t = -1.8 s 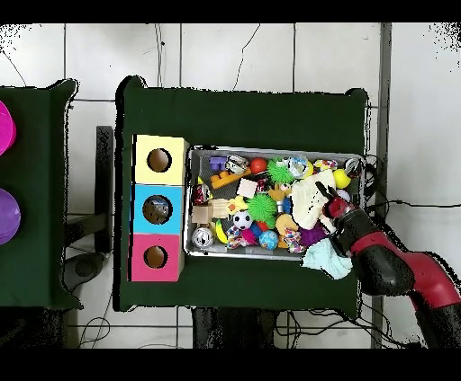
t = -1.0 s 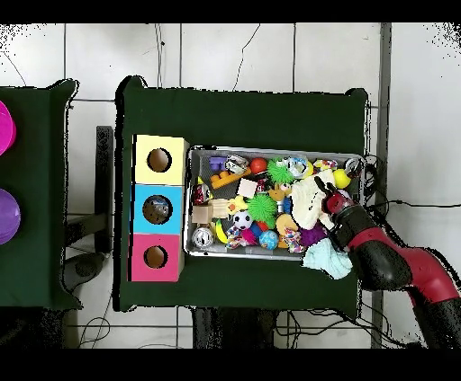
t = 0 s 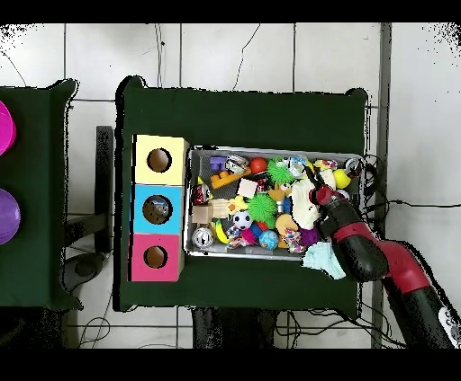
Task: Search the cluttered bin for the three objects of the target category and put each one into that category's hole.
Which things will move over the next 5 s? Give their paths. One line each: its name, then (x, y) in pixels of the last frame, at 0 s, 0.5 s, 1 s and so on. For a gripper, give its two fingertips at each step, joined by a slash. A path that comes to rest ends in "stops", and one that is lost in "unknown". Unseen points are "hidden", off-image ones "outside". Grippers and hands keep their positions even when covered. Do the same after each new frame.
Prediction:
crushed silver and blue can: (297, 167) (297, 167) (297, 167) (297, 167) (297, 167) (292, 168) (287, 170) (295, 168) (295, 167) (295, 167) (307, 167)
gripper: (311, 169)/(318, 172) (311, 167)/(318, 171) (315, 164)/(323, 168) (313, 161)/(320, 165) (310, 160)/(317, 164) (301, 162)/(307, 166) (292, 169)/(298, 173) (288, 174)/(294, 179) (288, 174)/(294, 178) (286, 173)/(292, 178) (295, 164)/(301, 171)

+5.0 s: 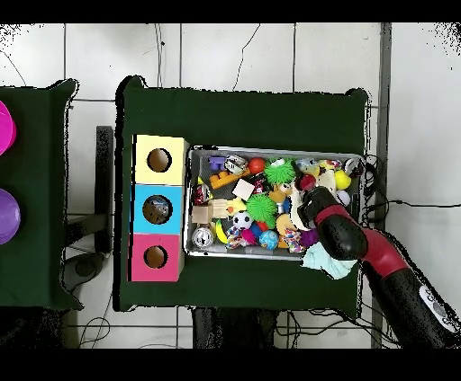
crushed silver and blue can: (307, 167) (328, 166) (335, 167) (340, 169) (340, 169) (338, 172) (337, 179) (334, 185) (334, 191) (334, 193) (323, 198)
gripper: (296, 164)/(302, 170) (315, 160)/(317, 169) (326, 162)/(328, 171) (331, 168)/(331, 171) (330, 167)/(330, 170) (329, 171)/(330, 174) (330, 179)/(331, 182) (326, 184)/(327, 188) (326, 190)/(327, 194) (327, 193)/(328, 197) (320, 197)/(320, 201)

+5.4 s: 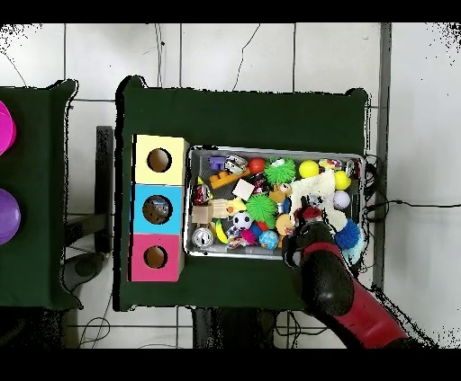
crushed silver and blue can: (311, 203) (307, 218) (306, 225) (304, 228) (290, 231) (283, 223) (278, 211) (257, 206) (234, 206) (220, 207) (201, 209)
gripper: (309, 203)/(310, 207) (301, 218)/(302, 222) (301, 224)/(301, 229) (297, 228)/(297, 233) (282, 229)/(282, 234) (283, 223)/(283, 228) (281, 207)/(279, 213) (258, 202)/(255, 208) (236, 205)/(234, 210) (223, 206)/(221, 212) (198, 209)/(196, 215)

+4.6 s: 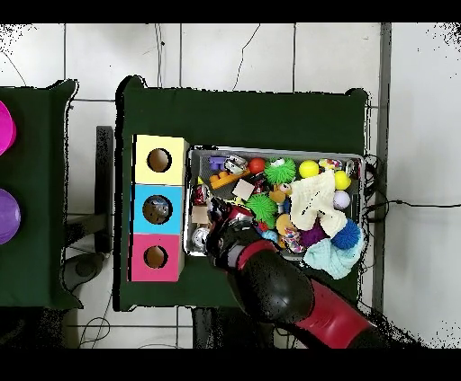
crushed silver and blue can: (218, 207) (197, 209) (193, 208) (189, 202) (170, 197) (161, 201) (163, 208) (162, 212) (160, 211) (159, 205) (158, 199)
gripper: (221, 206)/(219, 212) (197, 209)/(195, 215) (192, 207)/(190, 212) (191, 200)/(188, 205) (166, 194)/(164, 199) (156, 201)/(153, 206) (166, 211)/(164, 216) (165, 217)/(162, 222) (160, 216)/(158, 221) (160, 207)/(158, 212) (157, 198)/(154, 202)

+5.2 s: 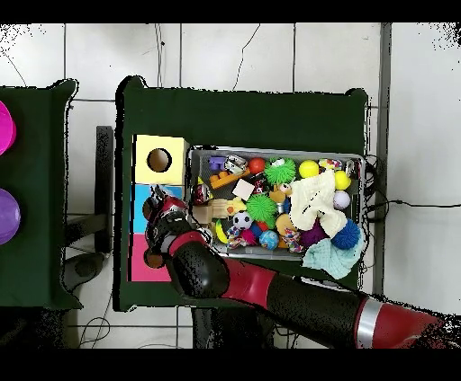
crushed silver and blue can: (158, 196) (167, 195) (173, 194) (156, 200) (151, 202) (156, 206) stops
gripper: (156, 195)/(154, 199) (165, 194)/(163, 199) (175, 191)/(173, 195) (154, 199)/(152, 204) (146, 202)/(144, 207) (161, 206)/(159, 211) (157, 213)/(154, 218) (157, 212)/(155, 217) (156, 211)/(154, 216) (146, 209)/(144, 214) (152, 208)/(150, 213)

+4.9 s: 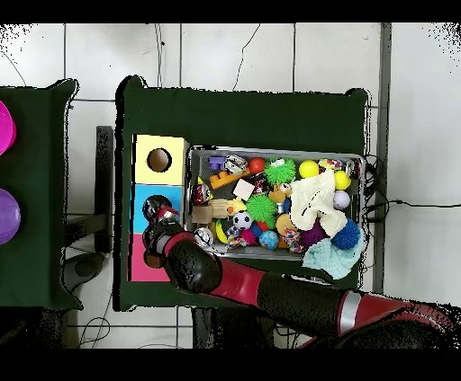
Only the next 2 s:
gripper: (151, 208)/(149, 213) (154, 202)/(148, 215) (153, 202)/(147, 214) (164, 201)/(160, 213) (161, 199)/(164, 210)

